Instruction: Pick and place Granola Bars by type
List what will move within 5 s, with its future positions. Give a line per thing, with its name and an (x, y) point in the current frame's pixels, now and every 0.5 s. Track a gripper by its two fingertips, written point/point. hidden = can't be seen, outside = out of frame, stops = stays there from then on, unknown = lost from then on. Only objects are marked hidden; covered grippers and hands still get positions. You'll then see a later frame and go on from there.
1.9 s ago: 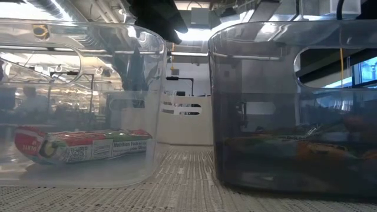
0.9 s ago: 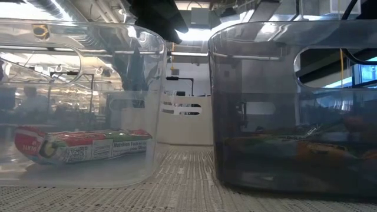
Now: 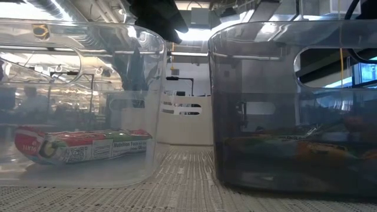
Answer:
robot's left gripper: (181, 41)/(186, 32) (181, 41)/(186, 32) (181, 41)/(187, 32) (181, 41)/(187, 32) (181, 42)/(186, 33) (204, 7)/outside outside outside outside outside outside

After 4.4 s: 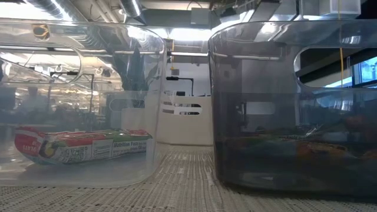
red and green granola bar: hidden hidden hidden hidden (139, 2) (126, 10) (92, 38) (84, 71) (98, 101) (106, 119) (105, 119)
red and green granola bar: (82, 145) (82, 145) (82, 145) (82, 145) (82, 145) (82, 145) (82, 145) (85, 146) (89, 147) stops
robot's left gripper: outside outside outside outside outside (123, 15)/outside (112, 63)/(128, 43) (90, 109)/(112, 95) (96, 107)/(120, 93) (113, 69)/(141, 48) (109, 39)/(125, 16)
robot's right gripper: outside outside outside outside outside outside (233, 10)/(236, 14) (233, 13)/(235, 17) stops

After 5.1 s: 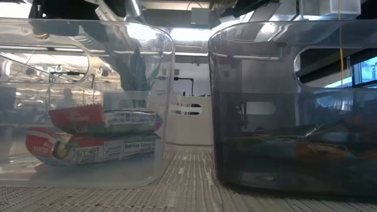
robot's left gripper: (108, 40)/(123, 17) (98, 43)/(122, 7) outside/(35, 23) outside outside outside outside outside outside outside outside
robot's right gripper: (234, 14)/(235, 17) (233, 16)/(234, 19) (233, 27)/(234, 29) (232, 27)/(233, 30) (230, 25)/(233, 29) (222, 16)/(226, 21) (219, 11)/(223, 17) (217, 9)/(222, 15) stops

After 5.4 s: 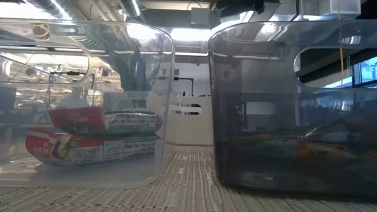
robot's left gripper: outside outside outside (75, 37)/(79, 26) outside outside outside outside outside outside outside
robot's right gripper: (217, 9)/(222, 16) (217, 9)/(222, 16) (217, 8)/(222, 15) outside/(215, 4) outside outside outside outside outside outside outside

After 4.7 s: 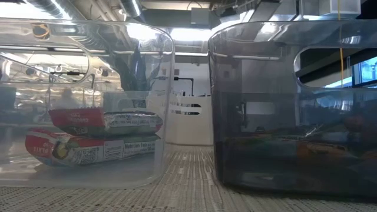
orange and green granola bar: hidden hidden hidden (271, 12) (273, 58) (276, 104) (278, 151) stops
robot's left gripper: outside outside outside outside outside outside outside outside (97, 20)/(89, 0) (99, 39)/(91, 20) (102, 49)/(95, 33)
robot's right gripper: outside outside outside (249, 8)/(254, 24) (258, 53)/(267, 69) (264, 76)/(275, 91) (261, 2)/(270, 36) outside outside outside outside

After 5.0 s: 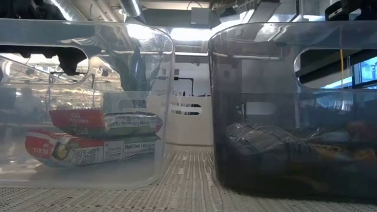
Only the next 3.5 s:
robot's right gripper: outside outside (312, 29)/(299, 41) (312, 44)/(299, 54) stops

